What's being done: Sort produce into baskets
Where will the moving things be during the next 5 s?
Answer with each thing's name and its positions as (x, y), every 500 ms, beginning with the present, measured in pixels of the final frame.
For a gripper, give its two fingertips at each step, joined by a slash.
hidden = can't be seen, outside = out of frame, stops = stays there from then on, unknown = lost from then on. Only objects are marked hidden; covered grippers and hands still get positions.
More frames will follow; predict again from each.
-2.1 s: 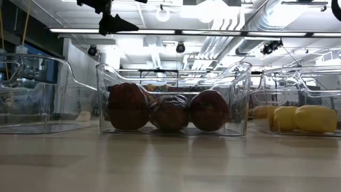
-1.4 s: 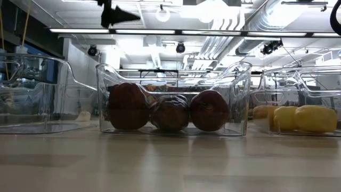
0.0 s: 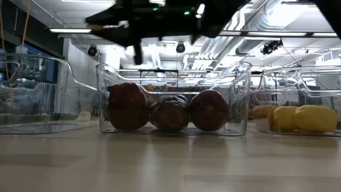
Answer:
white garlic bulb: (96, 27) (67, 58) (39, 89) (11, 121) stops
pinkish garlic bulb: (84, 117) (84, 117) (84, 117) (84, 117) (84, 117) (84, 117) (84, 117) (88, 114) (78, 113) (65, 112) (52, 112)
robot's left gripper: outside outside outside (111, 23)/(125, 6) (78, 83)/(98, 87) (74, 104)/(96, 110) (76, 116)/(97, 121) (83, 115)/(94, 118) (108, 76)/(113, 75) (66, 34)/(70, 28) (48, 40)/(58, 28)
robot's right gripper: (86, 22)/(90, 30) (52, 41)/(69, 57) (118, 45)/(126, 55) (183, 41)/(190, 50) (211, 68)/(217, 76) (210, 72)/(216, 79) stops

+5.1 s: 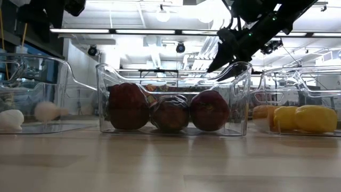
robot's left gripper: (47, 41)/(59, 29) outside outside outside outside outside (65, 37)/(65, 34) (58, 59)/(59, 55) (90, 36)/(97, 28) (119, 33)/(128, 24) (120, 34)/(129, 25)
robot's right gripper: (208, 73)/(216, 80) (209, 69)/(214, 79) (202, 12)/(205, 39) (205, 2)/(211, 32) (206, 4)/(212, 34) (209, 5)/(215, 36) (208, 6)/(214, 36) outside/(208, 29) (170, 19)/(179, 38) (153, 86)/(164, 91) (153, 110)/(165, 112)

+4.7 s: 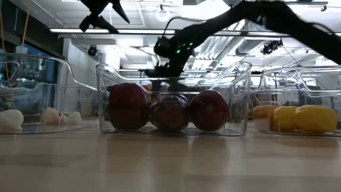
beige ginger root: hidden hidden hidden hidden (102, 47) (75, 65) (74, 107) (74, 115) stops
robot's left gripper: (120, 33)/(129, 24) (122, 34)/(131, 24) (123, 33)/(131, 24) (117, 26)/(125, 16) (106, 18)/(114, 9) (112, 9)/outside outside outside outside outside outside
robot's right gripper: (152, 100)/(164, 103) (156, 113)/(168, 114) (153, 118)/(163, 119) (160, 110)/(161, 111) (113, 54)/(114, 56) (68, 34)/(73, 42) (94, 35)/(108, 53) outside/(223, 19) outside outside outside

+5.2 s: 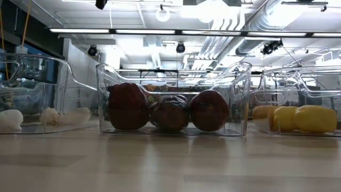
cream garlic bulb: hidden hidden hidden (90, 31) (41, 120) (50, 121) stops
robot's left gripper: outside outside outside outside outside outside outside outside (142, 18)/(146, 7) (142, 38)/(146, 29) (141, 38)/(146, 30)
robot's right gripper: outside outside outside/(128, 1) (82, 24)/(90, 40) (62, 53)/(75, 65) (164, 71)/(171, 72) (239, 85)/(251, 86) (265, 102)/(267, 102) (272, 106)/(272, 106) (280, 116)/(280, 116) (278, 113)/(278, 113)

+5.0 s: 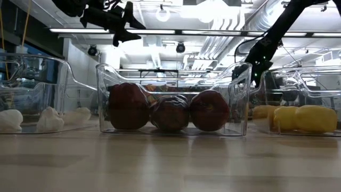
robot's left gripper: (141, 38)/(146, 30) (140, 39)/(145, 32) (140, 39)/(145, 32) (141, 39)/(145, 32) (145, 36)/(148, 27) (152, 34)/(155, 25) (155, 34)/(157, 23) (162, 29)/(165, 16) (166, 18)/(171, 3) (151, 11)/outside (150, 18)/(152, 5)
robot's right gripper: (278, 113)/(278, 113) (282, 118)/(282, 118) (273, 121)/(273, 121) (253, 120)/(253, 120) (251, 119)/(251, 119) (252, 121)/(252, 121) (244, 121)/(244, 121) (243, 90)/(243, 90) (238, 85)/(238, 85) (252, 98)/(252, 98) (247, 87)/(247, 87)

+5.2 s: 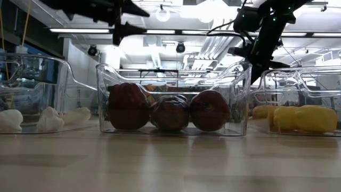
small tan produce piece: hidden hidden hidden hidden hidden hidden (152, 43) (92, 51) hidden hidden hidden
robot's left gripper: (148, 30)/(150, 16) (144, 34)/(146, 20) (144, 35)/(146, 21) (144, 35)/(146, 21) (143, 38)/(146, 24) (141, 42)/(145, 29) (133, 24)/(135, 10) (134, 30)/(136, 16) (134, 29)/(136, 15) (123, 7)/outside (113, 2)/outside
robot's right gripper: (247, 87)/(247, 87) (241, 84)/(243, 85) (240, 107)/(256, 110) (245, 123)/(262, 124) (249, 126)/(260, 127) (223, 102)/(229, 103) (146, 40)/(149, 48) (77, 48)/(83, 56) (56, 46)/(67, 60) (105, 47)/(110, 59) (178, 47)/(178, 49)

